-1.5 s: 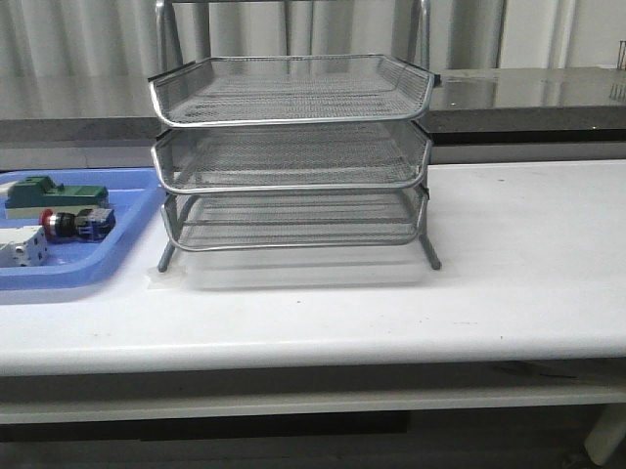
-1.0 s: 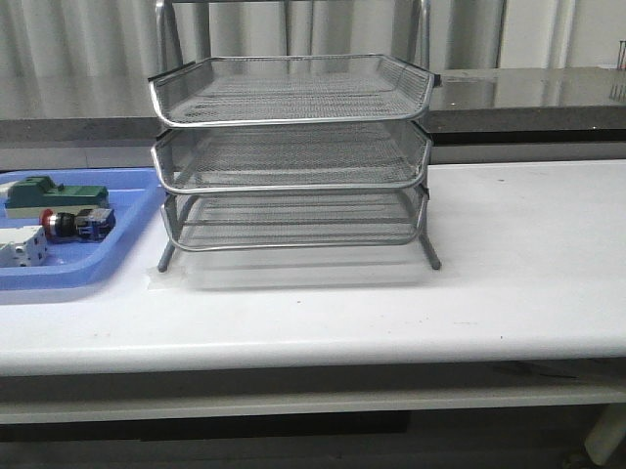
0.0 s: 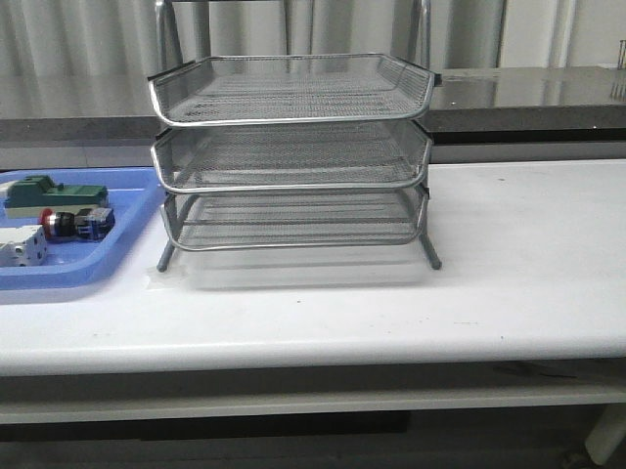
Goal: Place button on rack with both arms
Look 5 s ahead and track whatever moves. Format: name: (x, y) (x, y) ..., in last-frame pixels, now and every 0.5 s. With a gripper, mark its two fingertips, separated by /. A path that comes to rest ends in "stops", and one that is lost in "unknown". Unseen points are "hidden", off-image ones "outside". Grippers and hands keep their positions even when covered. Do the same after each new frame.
silver mesh tray: (291, 156) (291, 156) (291, 156) (291, 156) (291, 156) (291, 156) (291, 156) (291, 156) (290, 156) (290, 164) (290, 178)
robot's right gripper: outside outside outside (624, 92)/outside (491, 135)/(540, 176) (418, 140)/(451, 181) (393, 151)/(421, 190) (393, 166)/(412, 192) (398, 172)/(404, 181) (407, 200)/(413, 209) (433, 232)/(441, 243)

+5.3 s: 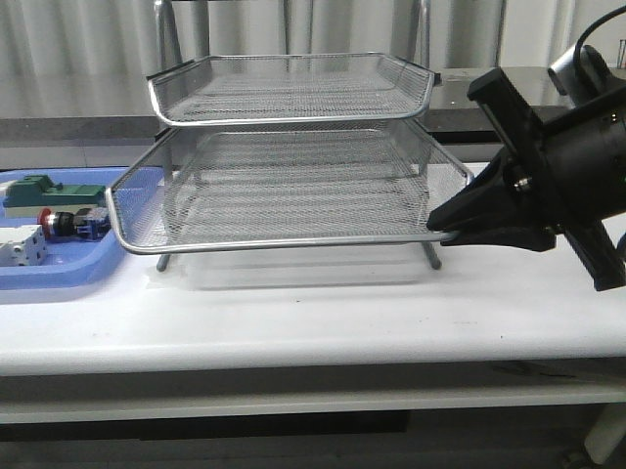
robot's right gripper: (435, 229)/(443, 241) (419, 188)/(457, 240) (486, 197)/(539, 237) outside outside outside stops

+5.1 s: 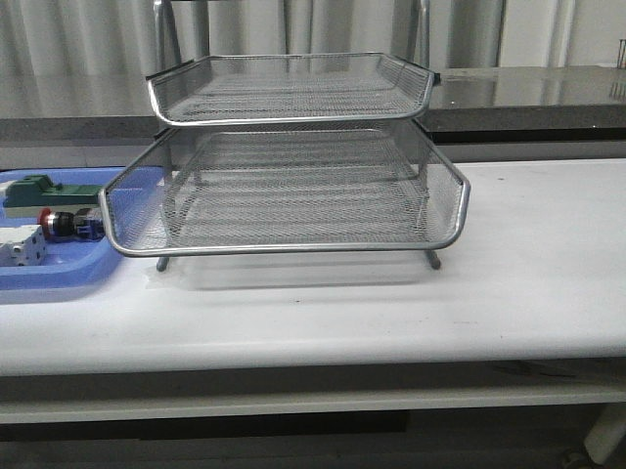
red-capped push button: (77, 224) (77, 224) (77, 224) (77, 224) (77, 224) (76, 220) (68, 190) (55, 111) (15, 85) (53, 54) (150, 117)
robot's left gripper: outside (8, 101)/(39, 120) (59, 160)/(81, 180) (70, 196)/(89, 217) (73, 218)/(91, 239) (78, 227)/(90, 242) (75, 189)/(86, 199) (57, 113)/(73, 122) (8, 88)/(26, 95) (57, 60)/(75, 64) (217, 125)/(233, 134)

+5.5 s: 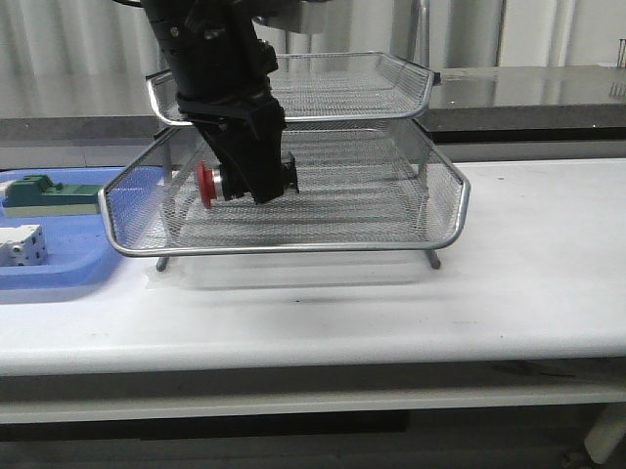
red-capped push button: (247, 180) (246, 189) (250, 198) stops
robot's left gripper: (257, 183)/(272, 197) (254, 195)/(269, 212) (248, 198)/(276, 228) (262, 150)/(298, 169) (185, 36)/(230, 41) outside outside outside stops

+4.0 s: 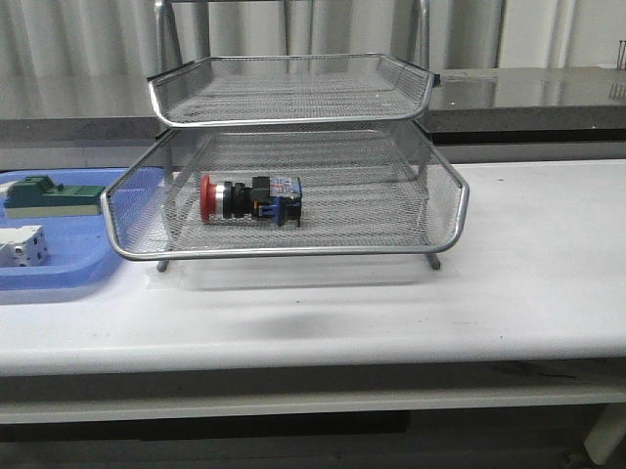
silver mesh tray: (285, 191) (285, 191) (285, 191) (285, 191) (285, 191) (285, 191) (285, 191) (286, 185) (289, 169) (291, 158) (291, 156)
red-capped push button: (250, 198) (250, 198) (250, 198) (250, 198) (250, 198) (250, 198) (250, 198) (254, 193) (264, 174) (270, 160) (271, 158)
robot's right gripper: outside outside outside outside outside (482, 240)/(482, 240) (371, 300)/(371, 300) (331, 295)/(331, 295) (321, 267)/(321, 267) (362, 212)/(362, 212) (368, 199)/(368, 199)

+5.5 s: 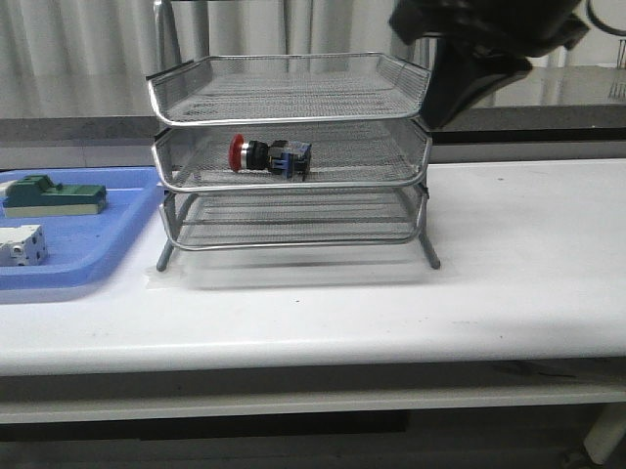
robot's right gripper: (431, 118)/(431, 118) outside outside outside outside outside outside outside stops

